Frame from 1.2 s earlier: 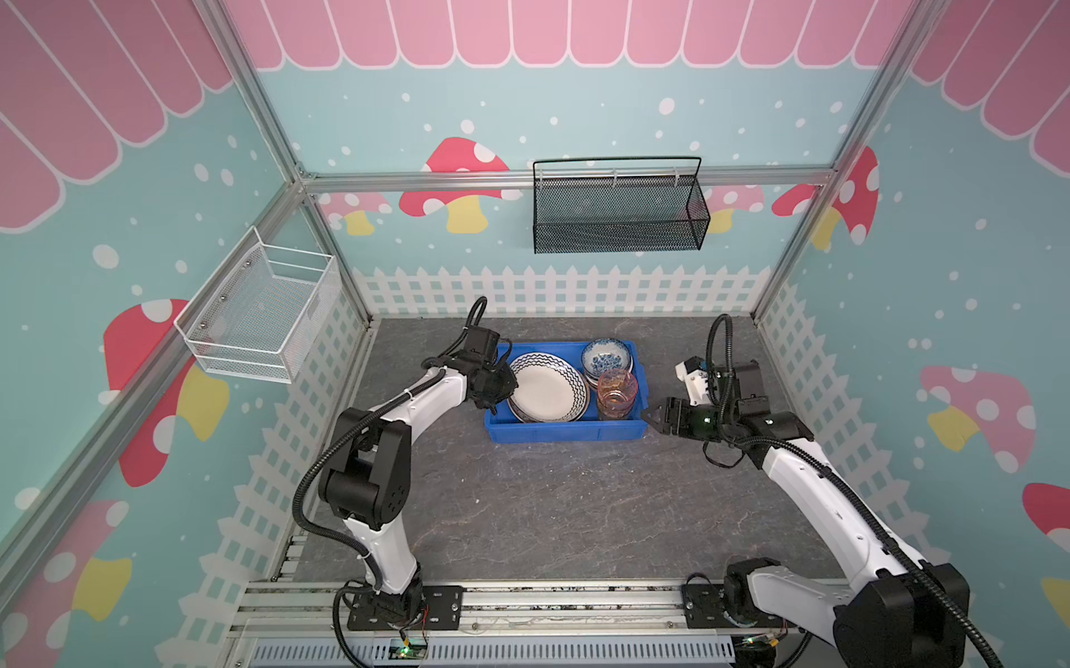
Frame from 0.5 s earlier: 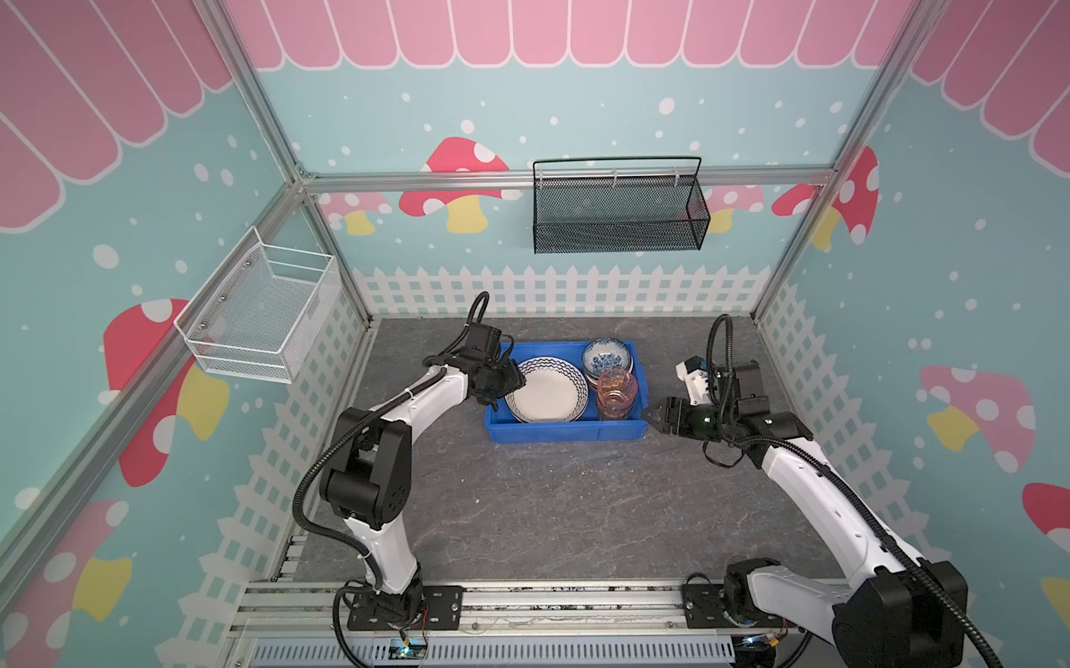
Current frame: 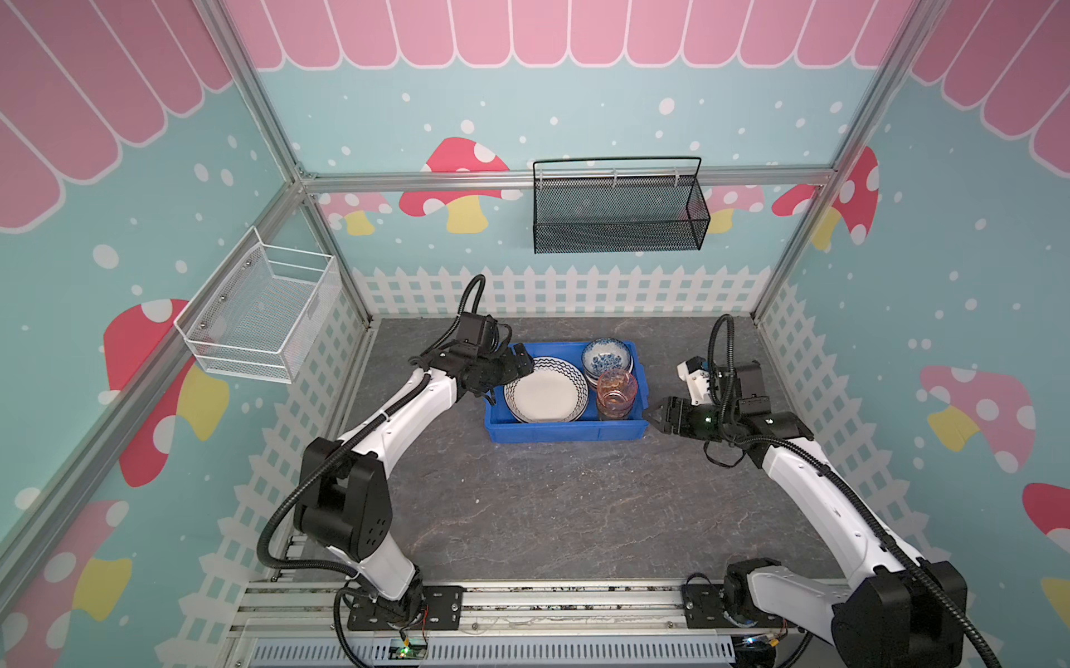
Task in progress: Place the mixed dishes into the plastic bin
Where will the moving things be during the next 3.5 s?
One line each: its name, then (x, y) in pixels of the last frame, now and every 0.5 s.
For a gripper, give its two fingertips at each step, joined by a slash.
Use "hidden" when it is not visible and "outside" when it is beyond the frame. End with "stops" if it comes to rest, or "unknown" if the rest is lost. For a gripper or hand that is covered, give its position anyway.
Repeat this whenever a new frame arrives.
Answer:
robot's left gripper: (497, 378)/(532, 362) (470, 372)/(507, 357) (438, 393)/(478, 383) (399, 422)/(442, 413) (406, 410)/(447, 403) (405, 397)/(446, 390) stops
robot's right gripper: (644, 413)/(666, 418) (652, 382)/(687, 386) (678, 371)/(719, 375) (701, 377)/(747, 382) (705, 386)/(752, 390) (698, 409)/(743, 409) (689, 407)/(732, 405) (688, 405)/(730, 401)

